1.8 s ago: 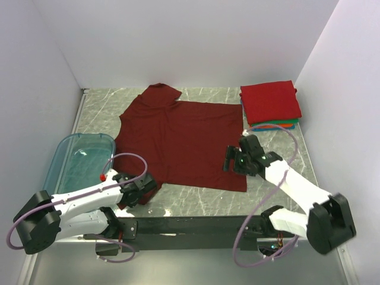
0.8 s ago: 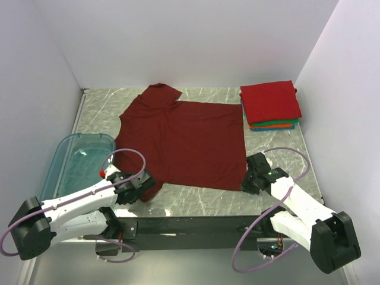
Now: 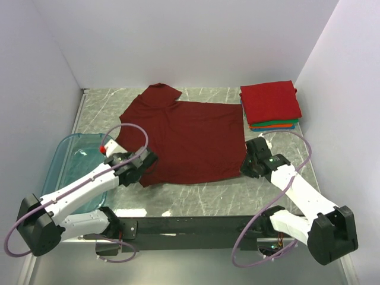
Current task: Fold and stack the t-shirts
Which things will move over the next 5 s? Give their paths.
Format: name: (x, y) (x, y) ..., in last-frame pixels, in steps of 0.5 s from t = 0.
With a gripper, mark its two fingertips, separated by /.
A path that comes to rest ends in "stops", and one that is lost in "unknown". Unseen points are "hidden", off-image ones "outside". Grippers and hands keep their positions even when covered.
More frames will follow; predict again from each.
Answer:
dark red t-shirt: (178, 139) (178, 133) (178, 130) (178, 128) (178, 127) (178, 127) (178, 127) (178, 128) (178, 128) (179, 129) (184, 140)
robot's left gripper: (135, 168)/(135, 168) (135, 148)/(135, 148) (135, 133)/(135, 133) (139, 123)/(141, 122) (131, 129)/(147, 118) (134, 143)/(150, 133) (128, 150)/(142, 139) (128, 150)/(142, 139) (132, 140)/(147, 129) (136, 149)/(151, 138) (140, 164)/(156, 152)
robot's right gripper: (241, 172)/(241, 172) (244, 158)/(244, 158) (244, 148)/(244, 148) (243, 139)/(244, 140) (236, 137)/(250, 143) (222, 150)/(237, 154) (225, 152)/(239, 158) (228, 156)/(243, 162) (215, 144)/(231, 146) (215, 155)/(231, 156) (229, 168)/(246, 170)

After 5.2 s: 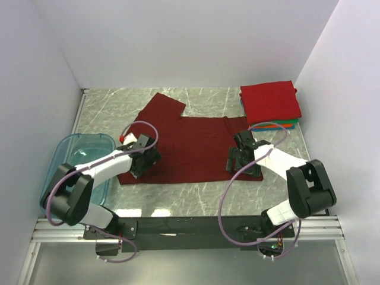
dark red t-shirt: (186, 145) (187, 149) (187, 149) (186, 153) (185, 161) (183, 166) stops
robot's left gripper: (141, 172)/(157, 160) (139, 169)/(155, 157) (144, 169)/(160, 157) (144, 176)/(159, 163) (138, 189)/(153, 174) (138, 168)/(153, 153) (135, 117)/(150, 104) (144, 108)/(158, 101) (148, 113)/(157, 110) (153, 112)/(153, 112) (151, 115)/(151, 115)
robot's right gripper: (231, 172)/(250, 176) (231, 165)/(250, 169) (212, 170)/(231, 171) (212, 176)/(231, 177) (211, 187)/(230, 188) (212, 162)/(232, 165) (230, 150)/(250, 156) (230, 154)/(248, 159) (230, 155)/(248, 160) (230, 155)/(248, 160) (235, 144)/(253, 150)

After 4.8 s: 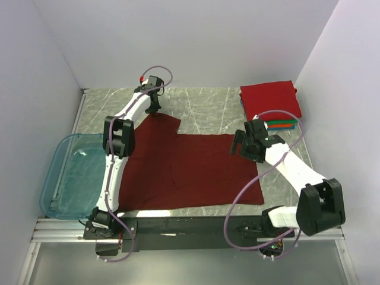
dark red t-shirt: (183, 166) (183, 166) (183, 166) (183, 166) (183, 166) (183, 166) (183, 166) (183, 166) (183, 167) (185, 171) (186, 175)
robot's left gripper: (152, 113)/(152, 113) (152, 113)/(152, 113) (152, 113)/(152, 113) (150, 115)/(150, 115) (149, 116)/(149, 116) (148, 114)/(148, 114) (149, 114)/(149, 114) (148, 113)/(148, 113) (145, 120)/(145, 120) (145, 137)/(145, 137) (142, 150)/(142, 150)
robot's right gripper: (233, 153)/(251, 159) (236, 132)/(252, 138) (238, 133)/(251, 139) (242, 137)/(249, 140) (244, 139)/(244, 139) (239, 128)/(244, 131) (240, 136)/(247, 140) (243, 140)/(243, 140) (242, 141)/(242, 141) (242, 141)/(242, 141) (244, 146)/(244, 146)

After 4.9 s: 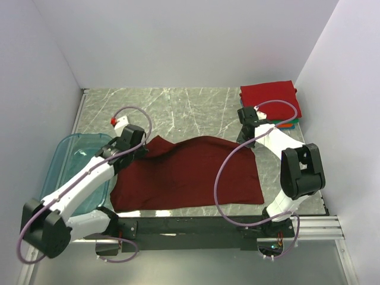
dark red t-shirt: (186, 175) (187, 178) (187, 180) stops
robot's left gripper: (142, 149)/(142, 149) (138, 160)/(138, 160) (135, 169)/(135, 169) (139, 179)/(139, 179) (138, 188)/(138, 188) (135, 202)/(145, 193) (137, 178)/(154, 165) (133, 163)/(148, 150) (134, 166)/(148, 154) stops
robot's right gripper: (244, 146)/(244, 146) (245, 147)/(245, 147) (247, 152)/(247, 152) (248, 156)/(248, 156) (249, 163)/(249, 163) (249, 161)/(260, 166) (214, 154)/(228, 156) (164, 166)/(174, 162) (154, 173)/(164, 169) (156, 183)/(163, 179) (165, 193)/(170, 189)

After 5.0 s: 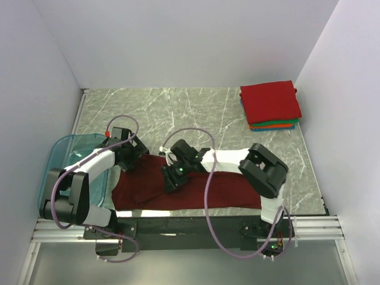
dark red t-shirt: (188, 183) (188, 183) (188, 183) (189, 178) (190, 166) (188, 158) (189, 153) stops
robot's left gripper: (134, 166)/(148, 153) (132, 167)/(147, 155) (140, 171)/(156, 160) (142, 172)/(159, 162) (158, 131)/(174, 124) (186, 111)/(198, 102) (189, 107)/(200, 96) (177, 83)/(193, 73) (156, 174)/(173, 166) (154, 205)/(169, 198) (157, 202)/(167, 198)
robot's right gripper: (165, 193)/(170, 189) (178, 203)/(186, 196) (210, 161)/(227, 161) (220, 166)/(237, 169) (206, 184)/(223, 183) (182, 202)/(197, 196) (186, 202)/(202, 197) (198, 181)/(214, 179) (208, 184)/(225, 185) (210, 188)/(227, 191) (209, 192)/(226, 194)

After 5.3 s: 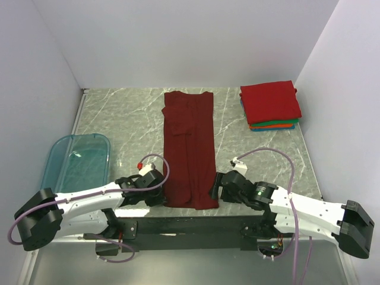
dark red t-shirt: (189, 151) (189, 151) (188, 154) (188, 150) (188, 143) (188, 134) (188, 131) stops
robot's left gripper: (164, 201)/(166, 200) (165, 202)/(165, 202) (164, 205)/(164, 204) (165, 201)/(166, 201) (167, 178)/(167, 178) (165, 150)/(166, 150) (166, 136)/(166, 135) (167, 131)/(167, 131) (164, 134)/(170, 132) (157, 133)/(173, 127) (146, 160)/(161, 151)
robot's right gripper: (209, 193)/(226, 195) (210, 201)/(220, 202) (212, 207)/(212, 207) (211, 203)/(211, 203) (209, 180)/(209, 180) (210, 156)/(210, 156) (210, 142)/(210, 142) (210, 138)/(210, 138) (207, 139)/(209, 139) (202, 130)/(214, 135) (207, 150)/(222, 154)

